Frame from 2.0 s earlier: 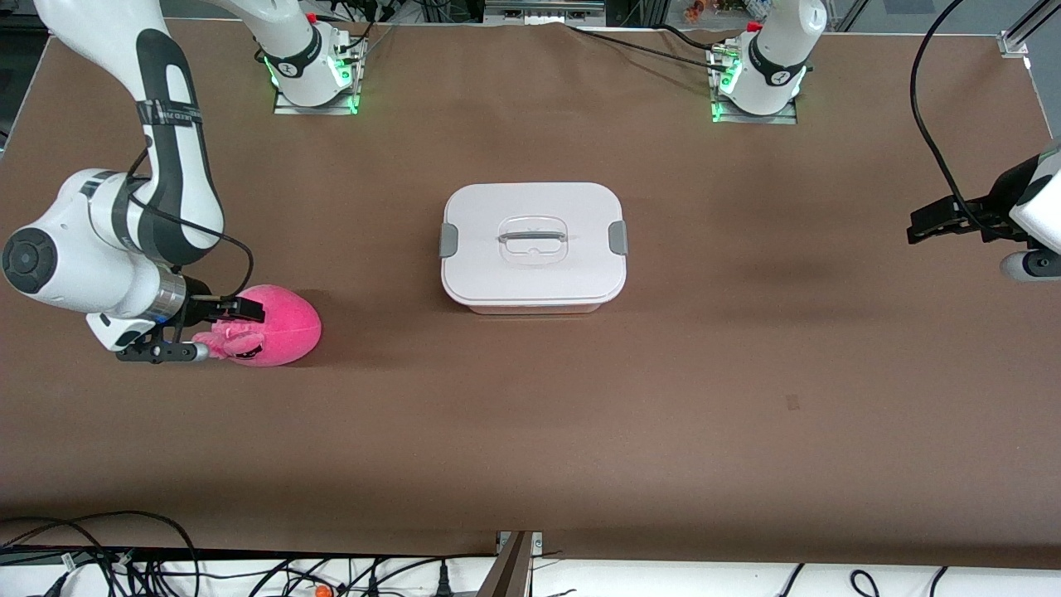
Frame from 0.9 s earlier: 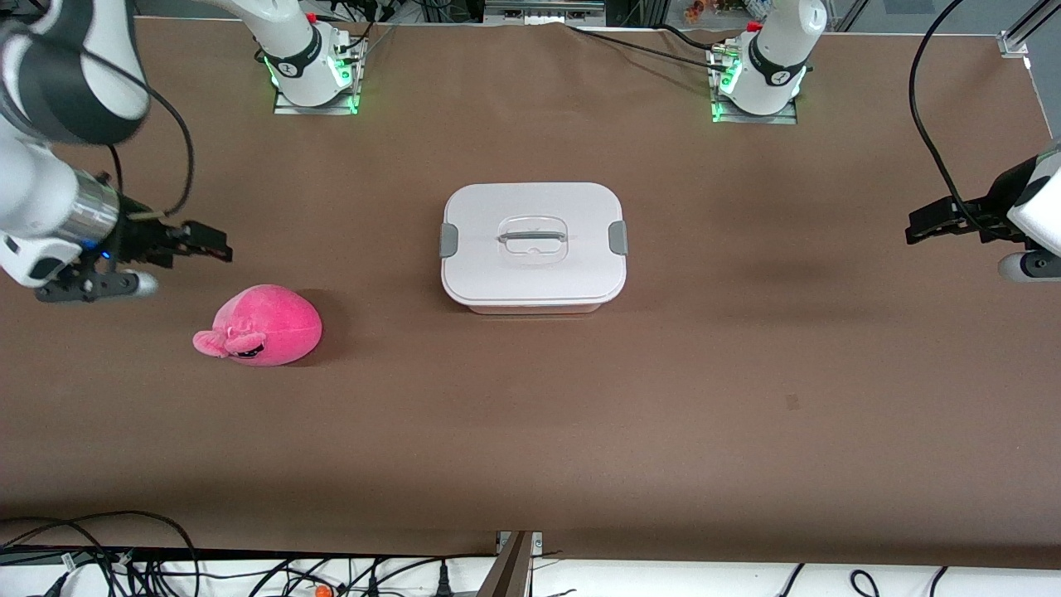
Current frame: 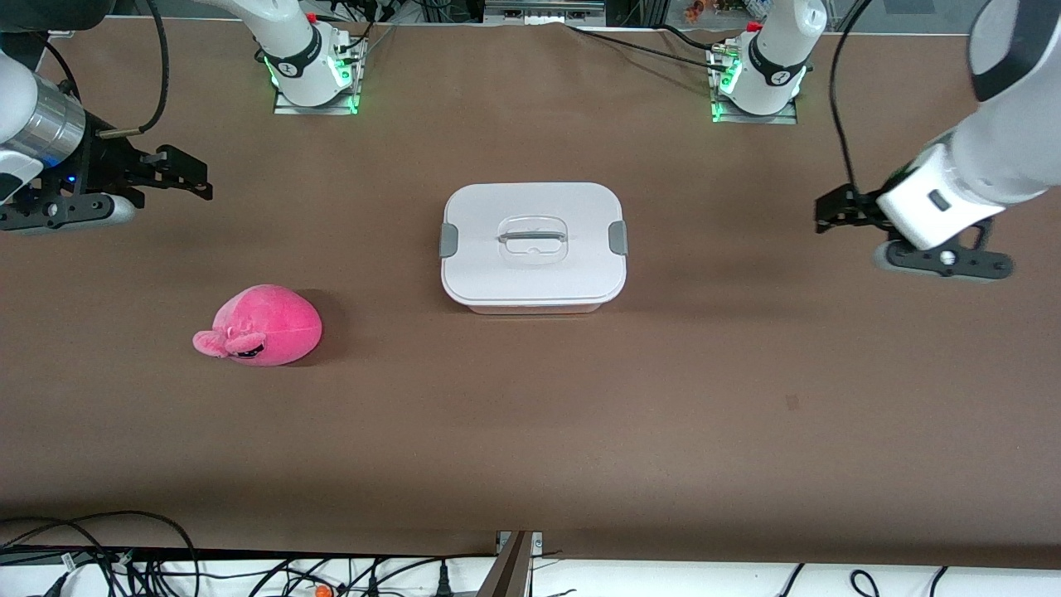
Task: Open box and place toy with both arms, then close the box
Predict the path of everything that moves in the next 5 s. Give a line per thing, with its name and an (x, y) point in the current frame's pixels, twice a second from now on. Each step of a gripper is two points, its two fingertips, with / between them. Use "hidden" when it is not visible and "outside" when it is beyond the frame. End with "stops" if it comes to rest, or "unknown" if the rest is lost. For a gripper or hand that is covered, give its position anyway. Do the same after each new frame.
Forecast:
pink plush toy: (262, 325) (262, 325) (262, 325) (262, 325) (262, 325) (262, 325) (262, 325) (262, 318) (322, 292) (391, 263) (461, 235)
white box lid with handle: (534, 244) (534, 244) (534, 244) (534, 244) (534, 244) (534, 244) (534, 241) (551, 226) (657, 240) (778, 260) (898, 279)
robot's left gripper: (818, 226)/(884, 236) (671, 193)/(726, 218) (581, 167)/(621, 205) (531, 183)/(551, 227) (530, 201)/(540, 245) (533, 210)/(540, 248) (537, 227)/(538, 233) (548, 213)/(549, 216) (689, 227)/(691, 231) (897, 271)/(898, 275) (929, 274)/(931, 278)
robot's right gripper: (145, 201)/(207, 194) (133, 193)/(196, 186) (133, 195)/(197, 189) (164, 255)/(220, 253) (197, 295)/(247, 295) (212, 314)/(259, 315) (233, 318)/(250, 318) (236, 312)/(240, 312) (262, 286)/(266, 285) (373, 227)/(376, 224) (472, 213)/(474, 209)

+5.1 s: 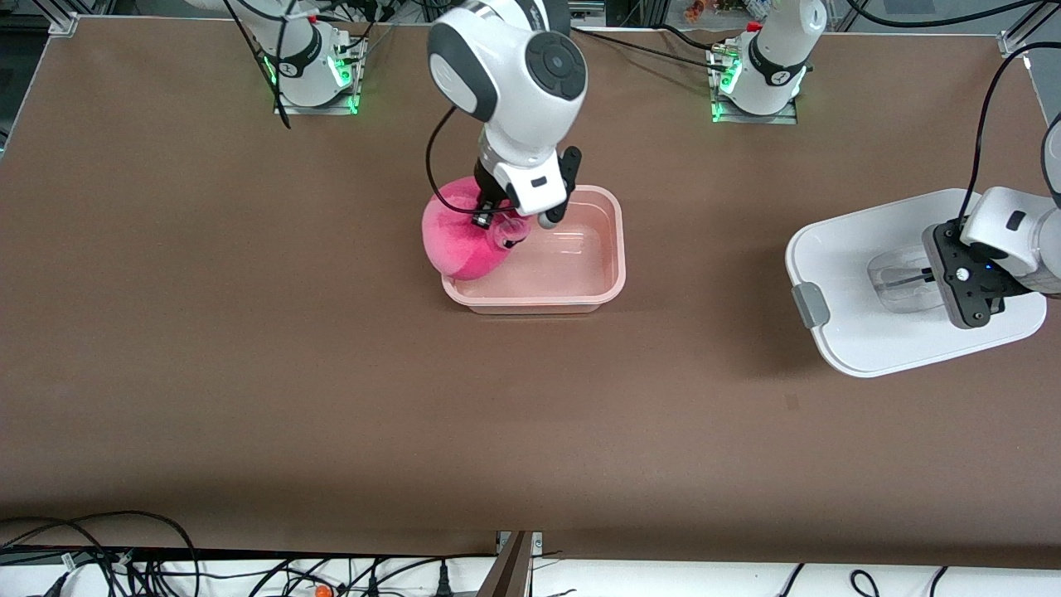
pink plush toy: (471, 231) (488, 244) (506, 257) (520, 256) (544, 257) (544, 257) (544, 257) hidden hidden hidden hidden
white box lid with handle: (915, 282) (915, 282) (915, 282) (915, 282) (905, 282) (819, 279) (637, 258) (556, 242) (545, 245) (539, 246) (535, 247)
robot's left gripper: (932, 274)/(934, 278) (930, 274)/(932, 278) (932, 274)/(933, 278) (930, 274)/(931, 278) (929, 274)/(930, 278) (832, 271)/(833, 275) (639, 248)/(638, 252) (563, 232)/(563, 236) (554, 237)/(554, 241) (542, 231)/(542, 235) (539, 239)/(539, 242)
robot's right gripper: (479, 216)/(480, 213) (500, 223)/(501, 219) (514, 249)/(514, 245) (521, 261)/(531, 229) (443, 270)/(477, 230) (283, 242)/(343, 207) (180, 181)/(248, 167) (129, 179)/(197, 176) (117, 195)/(183, 194) stops

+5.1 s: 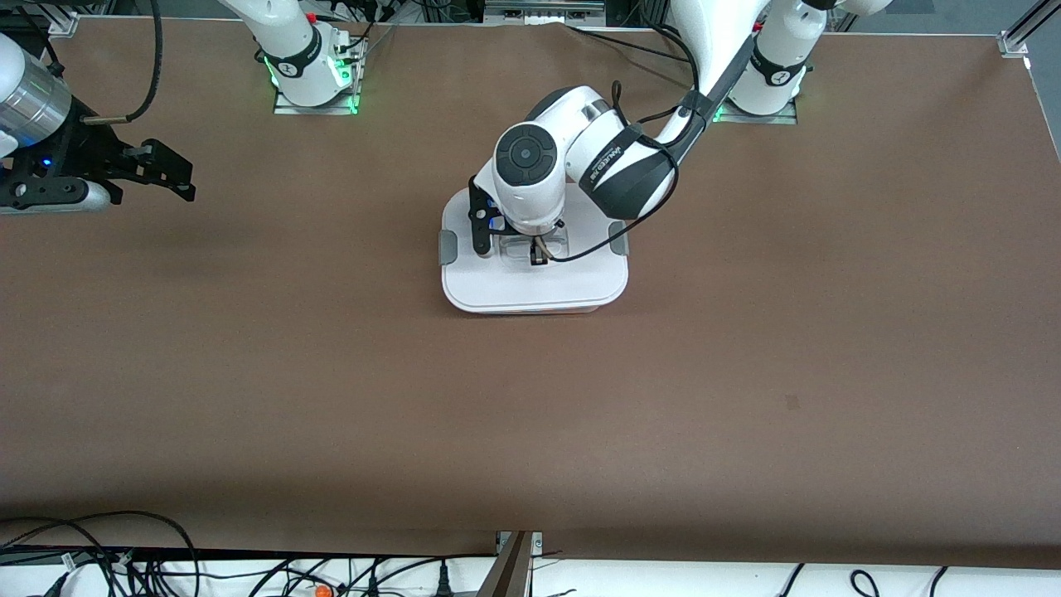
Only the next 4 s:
robot's left gripper: (538, 239)/(539, 243) (538, 239)/(538, 242) (538, 239)/(538, 243) (539, 239)/(539, 243) (543, 238)/(544, 251) (557, 225)/(567, 273) (683, 299)/(725, 344) (853, 342)/(918, 377) (942, 295)/(1021, 310)

